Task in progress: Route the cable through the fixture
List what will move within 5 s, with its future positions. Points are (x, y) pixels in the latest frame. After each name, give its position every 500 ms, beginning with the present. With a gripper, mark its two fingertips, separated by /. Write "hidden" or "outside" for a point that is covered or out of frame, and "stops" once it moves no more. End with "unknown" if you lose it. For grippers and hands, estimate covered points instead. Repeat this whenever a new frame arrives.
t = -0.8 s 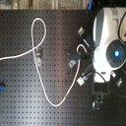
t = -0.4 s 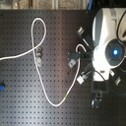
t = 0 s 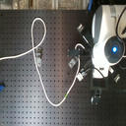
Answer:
robot's right gripper: (93, 56)/(93, 54) (92, 53)/(92, 52) (91, 53)/(91, 52) (91, 52)/(91, 51) (91, 49)/(92, 48) (91, 49)/(92, 48) (91, 49)/(92, 48) (89, 49)/(90, 48) stops

